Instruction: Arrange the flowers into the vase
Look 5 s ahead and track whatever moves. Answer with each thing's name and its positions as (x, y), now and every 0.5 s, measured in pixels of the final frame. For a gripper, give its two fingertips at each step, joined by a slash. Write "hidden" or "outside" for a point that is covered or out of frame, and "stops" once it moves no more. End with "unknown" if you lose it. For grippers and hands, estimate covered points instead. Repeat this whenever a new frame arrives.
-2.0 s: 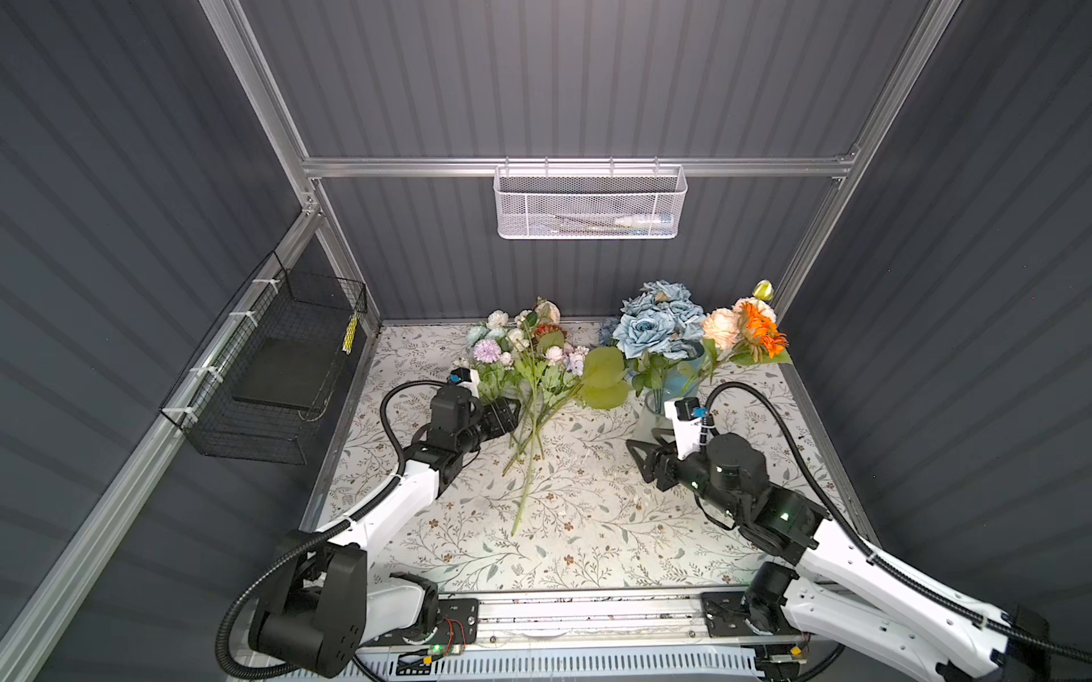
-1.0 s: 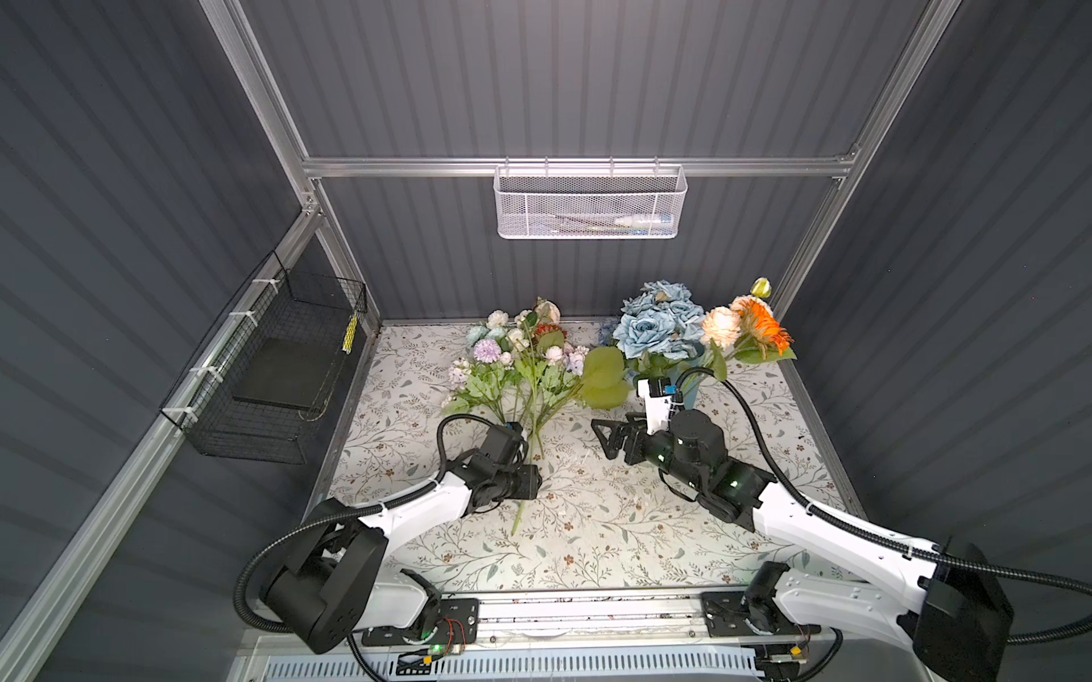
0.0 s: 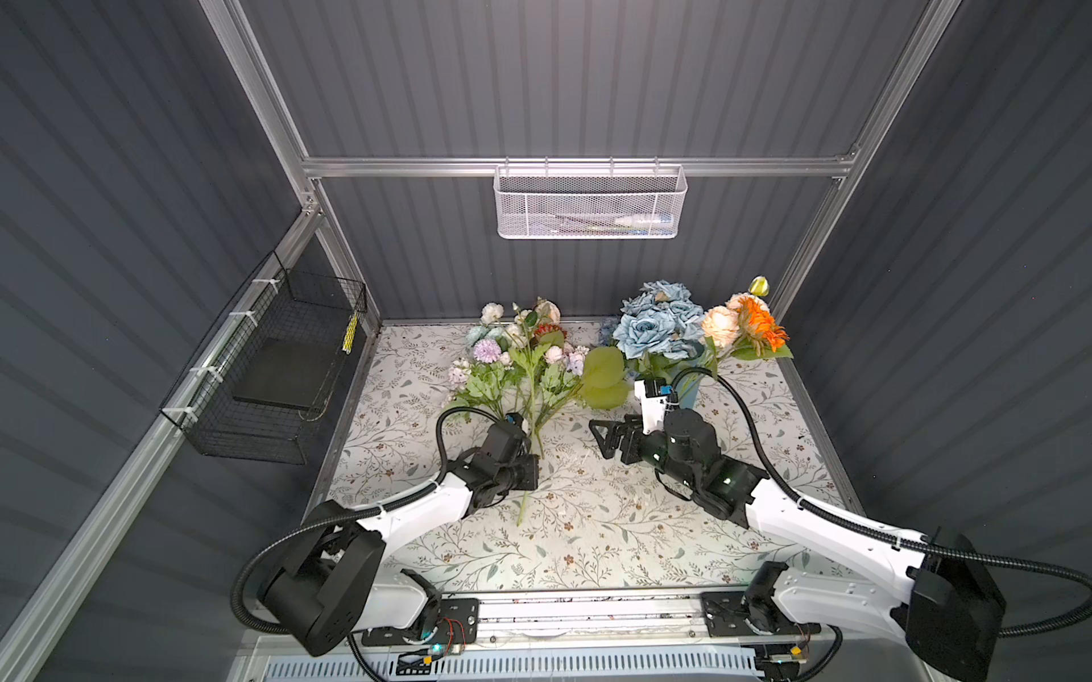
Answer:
white long-stemmed flower: (517, 380) (483, 321) (521, 244) (608, 223) (649, 225) (655, 229) (672, 243) (692, 258) (727, 213) (728, 196) (691, 257)
left gripper: (529, 469)/(536, 471) (522, 428)/(529, 430) (551, 402)/(558, 404) (596, 414)/(603, 415) (619, 424)/(625, 426) (624, 425)/(630, 427) (606, 424)/(633, 426) (571, 405)/(609, 407) (552, 397)/(590, 399) stops
right gripper: (589, 421)/(621, 416) (587, 418)/(621, 411) (588, 395)/(626, 385) (601, 377)/(640, 368) (622, 375)/(657, 366) (630, 369)/(661, 362) (643, 367)/(661, 363) (672, 375)/(682, 373) (700, 350)/(710, 348) (697, 338)/(708, 336) (676, 376)/(685, 374)

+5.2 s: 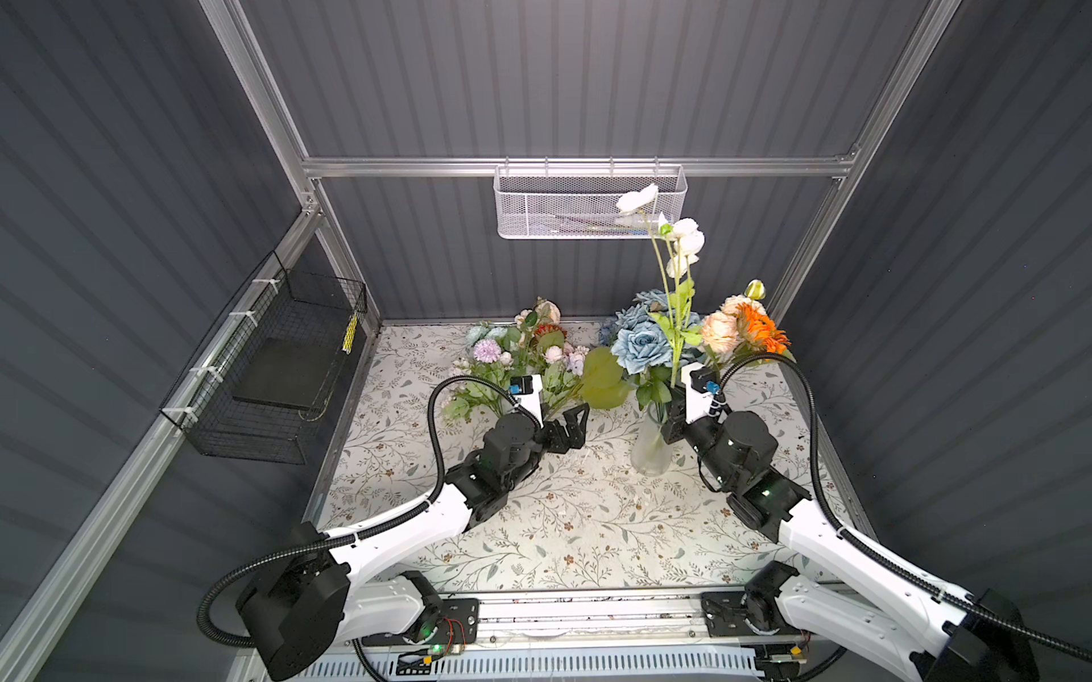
pink and lilac bouquet: (485, 375) (485, 375) (485, 375) (485, 375) (485, 375) (485, 375) (493, 371) (481, 353) (495, 328) (535, 313) (580, 332)
left gripper: (551, 402)/(589, 404) (551, 402)/(589, 404) (518, 401)/(550, 403) (484, 399)/(511, 401) (487, 407)/(509, 410) (496, 409)/(514, 413) (502, 413)/(511, 415) (494, 393)/(501, 395) (511, 370)/(518, 372) (547, 361)/(554, 364) (580, 383)/(587, 386)
right gripper: (667, 399)/(676, 396) (665, 406)/(676, 402) (661, 416)/(680, 409) (656, 426)/(685, 416) (631, 447)/(660, 433) (630, 442)/(663, 430) (631, 436)/(667, 425) (630, 426)/(667, 416) (621, 415)/(654, 401) (604, 406)/(631, 386) (585, 400)/(608, 374)

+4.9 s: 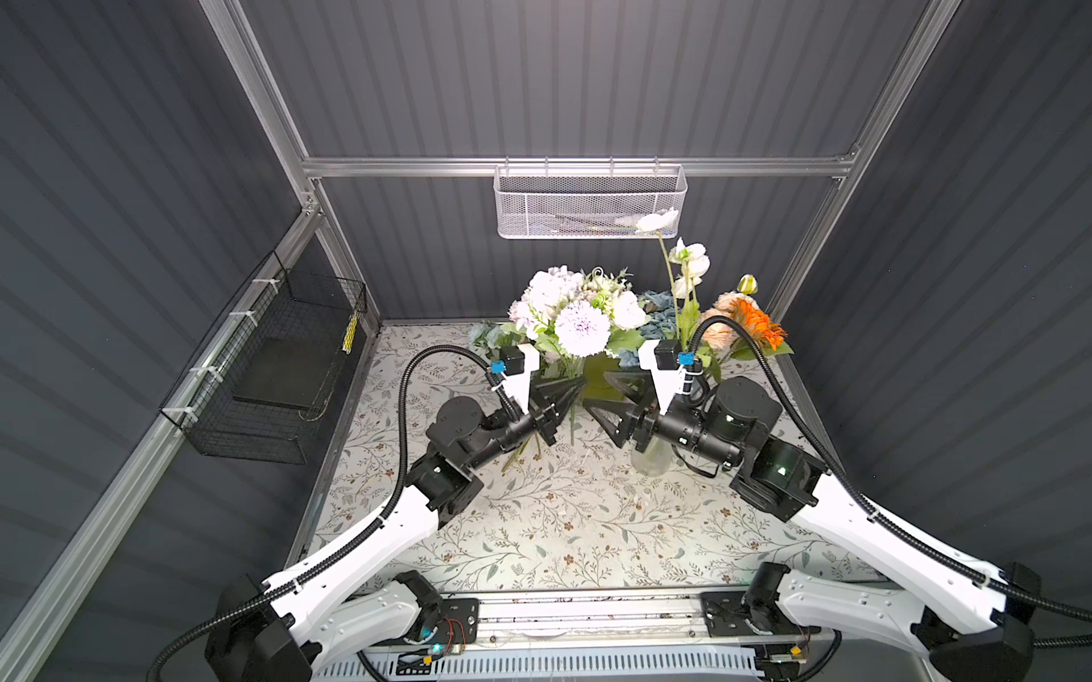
white long-stemmed flower: (682, 309) (682, 309) (682, 309) (682, 309) (684, 308) (693, 307) (703, 307) (703, 307) (704, 308) stops
pink and lilac bouquet: (575, 329) (599, 343) (612, 342) (651, 348) (705, 367) (730, 375) (715, 375) (677, 375) (663, 387) (674, 395) (673, 403)
left gripper: (577, 379)/(584, 382) (594, 399)/(601, 402) (593, 403)/(613, 409) (578, 396)/(613, 409) (581, 387)/(614, 405) (611, 400)/(645, 420) (619, 400)/(649, 419) (606, 387)/(632, 400) (597, 390)/(624, 399) stops
right gripper: (584, 402)/(607, 373) (590, 392)/(613, 375) (599, 384)/(608, 379) (633, 392)/(641, 388) (689, 413)/(697, 409) (713, 424)/(721, 419) (701, 428)/(710, 423) (676, 423)/(684, 418) (663, 429)/(672, 424) (669, 431)/(678, 426) (677, 434)/(686, 429)

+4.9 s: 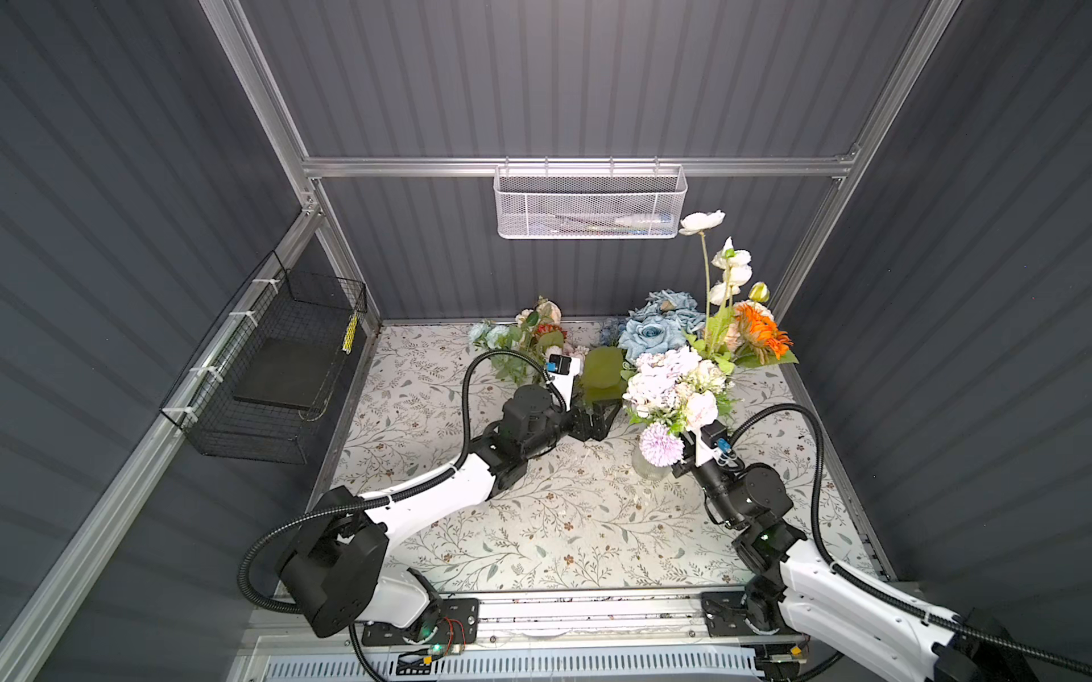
left gripper: (595, 390)/(623, 399) (595, 390)/(623, 399) (600, 383)/(627, 395) (602, 380)/(629, 393) (600, 382)/(627, 394) (599, 382)/(626, 394) (599, 382)/(626, 394) (598, 382)/(625, 394) (569, 373)/(602, 378) (531, 369)/(567, 369) (514, 375)/(548, 375)
right gripper: (676, 433)/(684, 428) (681, 438)/(689, 433) (678, 438)/(686, 433) (674, 439)/(683, 434) (675, 444)/(683, 437) (676, 443)/(686, 436) (675, 445)/(690, 434) (675, 454)/(701, 435) (674, 461)/(706, 443) (659, 460)/(695, 446) (642, 451)/(677, 440)

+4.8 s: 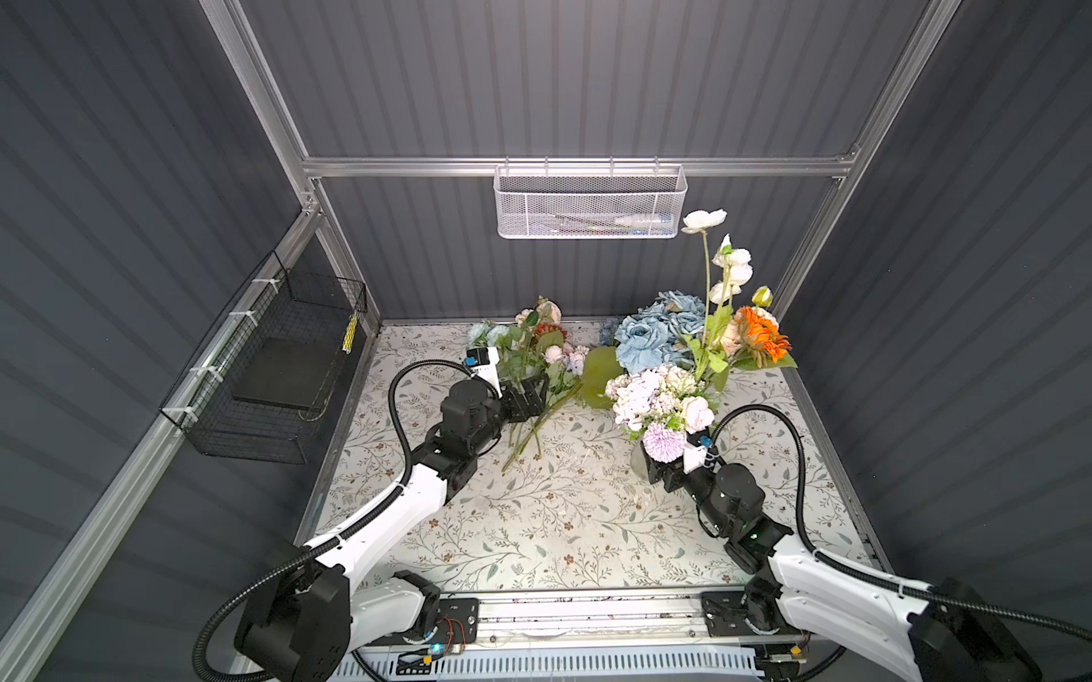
white long-stemmed flower: (717, 312) (718, 308) (722, 307) (745, 310) (791, 300) (855, 272) (839, 234) (817, 234) (812, 242) (822, 249) (823, 251)
pink and lilac bouquet: (659, 411) (654, 404) (651, 397) (665, 399) (708, 392) (753, 355) (746, 312) (736, 307) (733, 316) stops
clear glass vase: (653, 450) (651, 448) (649, 446) (659, 449) (701, 454) (737, 428) (730, 380) (722, 372) stops
blue rose bunch: (660, 344) (660, 341) (661, 337) (681, 341) (731, 338) (782, 310) (774, 268) (760, 265) (755, 273) (760, 279) (761, 280)
orange and peach flowers: (751, 341) (748, 339) (748, 338) (769, 345) (818, 339) (873, 314) (855, 268) (833, 261) (826, 271) (833, 284) (834, 285)
right gripper: (643, 455)/(681, 443) (639, 444)/(671, 434) (639, 442)/(668, 432) (651, 444)/(679, 434) (691, 438)/(722, 432) (729, 399)/(760, 397) (724, 351)/(754, 349) (717, 345)/(746, 343) (712, 353)/(744, 351) (711, 370)/(750, 367) (708, 378)/(753, 375)

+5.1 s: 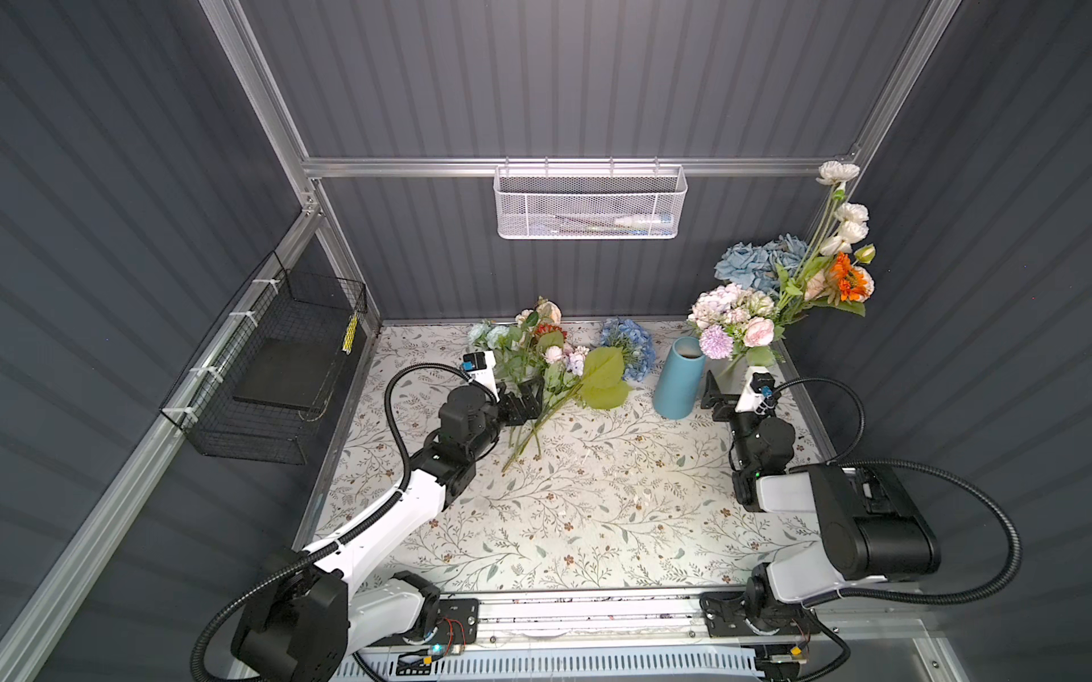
teal ceramic vase: (679, 379) (679, 379) (678, 378) (675, 377) (660, 402) (641, 431) (621, 451) stops
left gripper: (510, 379)/(543, 379) (510, 380)/(544, 380) (508, 380)/(542, 380) (507, 382)/(540, 382) (493, 383)/(525, 382) (480, 386)/(510, 384) (485, 399)/(511, 398) (491, 412)/(514, 412) (499, 419)/(517, 420) (505, 423)/(518, 425) (509, 421)/(516, 423)
right gripper: (706, 377)/(752, 375) (669, 382)/(712, 373) (662, 362)/(702, 357) (662, 356)/(699, 352) (645, 380)/(681, 374) (622, 412)/(658, 402) (599, 433)/(638, 419) (605, 429)/(647, 417) (635, 414)/(676, 406) (653, 405)/(692, 398) (650, 403)/(689, 397)

